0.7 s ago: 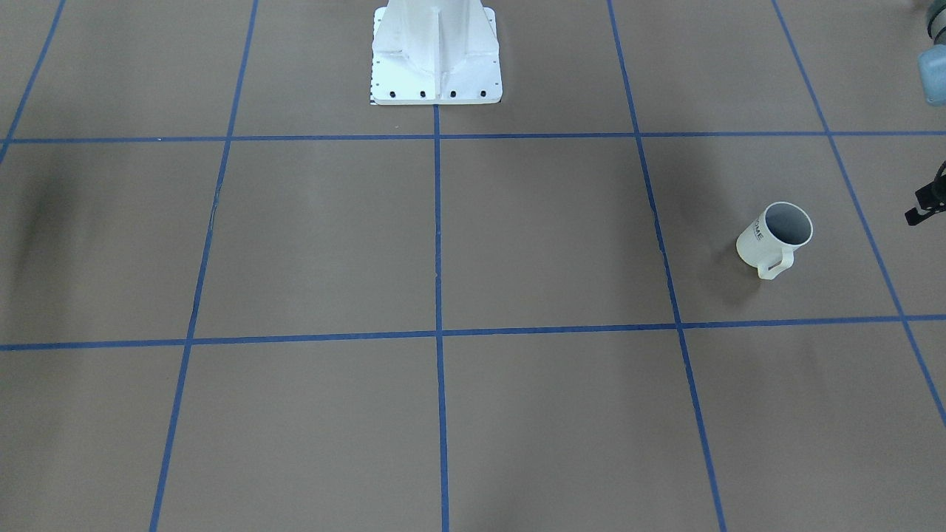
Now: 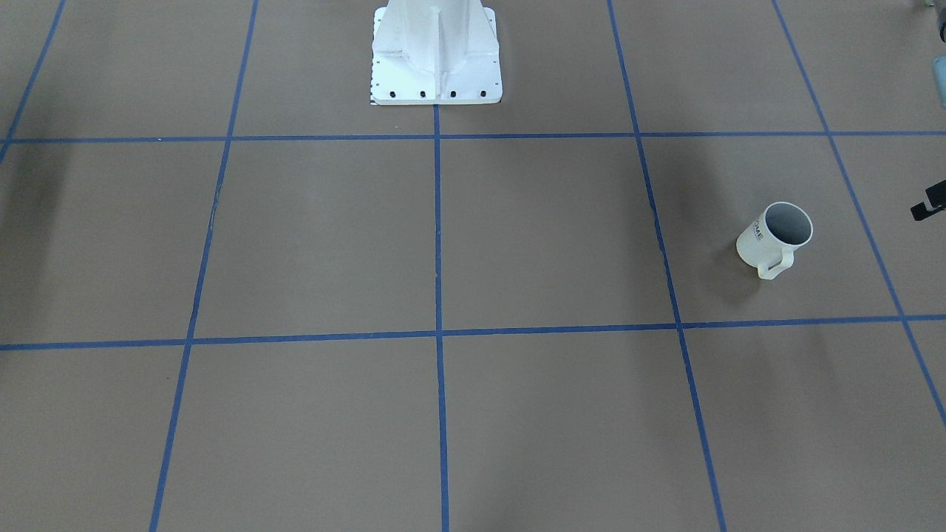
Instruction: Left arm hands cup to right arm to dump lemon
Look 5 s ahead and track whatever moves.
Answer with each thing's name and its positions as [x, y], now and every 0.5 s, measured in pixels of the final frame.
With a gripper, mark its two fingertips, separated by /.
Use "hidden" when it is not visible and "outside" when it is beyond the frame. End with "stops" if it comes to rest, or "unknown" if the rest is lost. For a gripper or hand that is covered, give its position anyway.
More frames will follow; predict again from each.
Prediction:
robot's left gripper: outside/[918, 215] outside/[917, 210] outside/[935, 218] outside/[936, 219] outside/[934, 218] outside/[932, 209] outside/[927, 206] outside/[926, 206] outside/[925, 197] outside/[917, 186] outside/[915, 182]

